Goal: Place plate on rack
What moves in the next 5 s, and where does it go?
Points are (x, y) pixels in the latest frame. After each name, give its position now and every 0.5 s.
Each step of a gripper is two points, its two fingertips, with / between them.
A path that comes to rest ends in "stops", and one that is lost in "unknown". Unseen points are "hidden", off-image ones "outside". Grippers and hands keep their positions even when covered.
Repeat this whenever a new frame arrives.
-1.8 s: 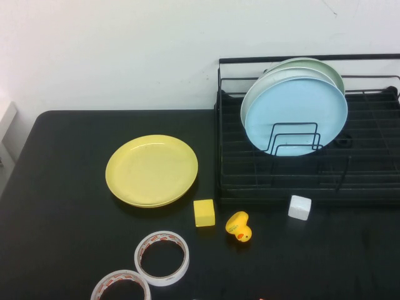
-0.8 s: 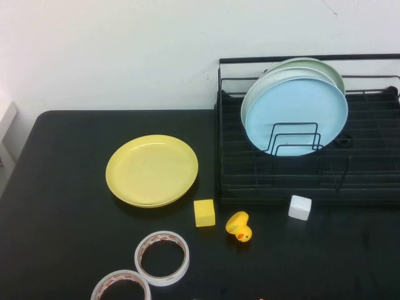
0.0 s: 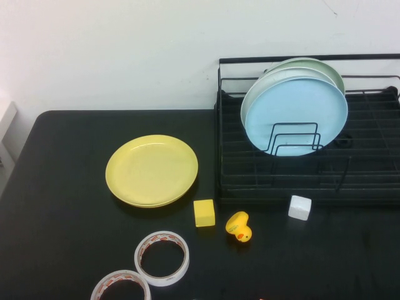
yellow plate: (152, 171) (152, 171) (152, 171) (152, 171) (152, 171) (152, 171) (152, 171) (156, 172) (169, 177) (168, 160) (164, 138)
robot's left gripper: outside outside outside (29, 163)/(43, 163) (82, 180)/(106, 171) (94, 185)/(112, 179) (105, 184)/(123, 180) (112, 182)/(114, 182) (128, 181)/(129, 181) (119, 172)/(120, 172) (111, 135)/(111, 135)

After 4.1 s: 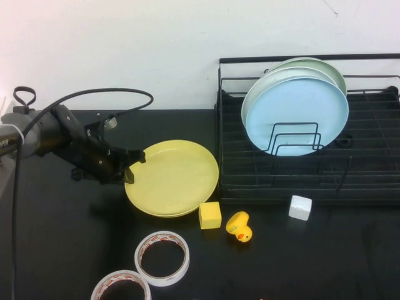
yellow plate: (171, 178) (167, 156) (163, 133) (173, 124) (244, 178) (298, 219) (313, 219) (315, 187) (318, 147) (314, 122) (309, 98)
robot's left gripper: (131, 180)/(132, 180) (115, 171)/(115, 171) (110, 122)/(110, 122) (120, 106)/(120, 106) (178, 153)/(178, 153) (234, 177)/(235, 177) (247, 172)/(248, 172) (236, 154)/(239, 156) (102, 88)/(133, 90) outside (32, 166)/(33, 166)
robot's right gripper: outside outside outside outside outside (351, 160)/(367, 139) (346, 193)/(353, 173) (348, 167)/(351, 162) (376, 90)/(380, 83) (342, 46)/(345, 38) (332, 54)/(334, 47)

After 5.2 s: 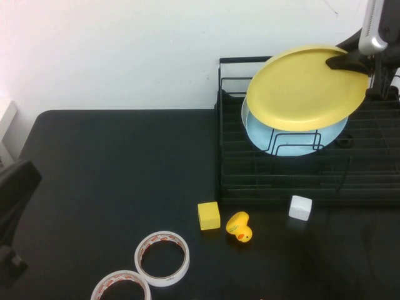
yellow plate: (308, 88) (303, 105) (299, 122) (296, 134) stops
robot's left gripper: (34, 167)/(34, 167) (34, 167)/(34, 167) (31, 166)/(31, 166) (30, 166)/(30, 166) (11, 162)/(11, 162) stops
robot's right gripper: (331, 63)/(333, 57) (329, 73)/(331, 67) (327, 69)/(329, 61) (325, 53)/(332, 41) (351, 6)/(351, 6) outside outside outside outside outside outside

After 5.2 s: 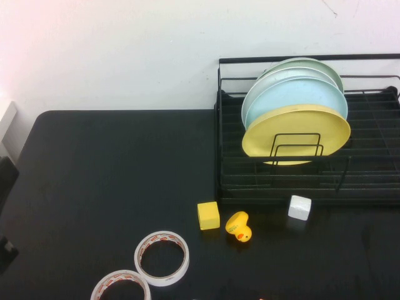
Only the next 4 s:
robot's left gripper: (11, 163)/(11, 163) (11, 163)/(11, 163) (4, 186)/(4, 186) outside outside outside outside outside outside

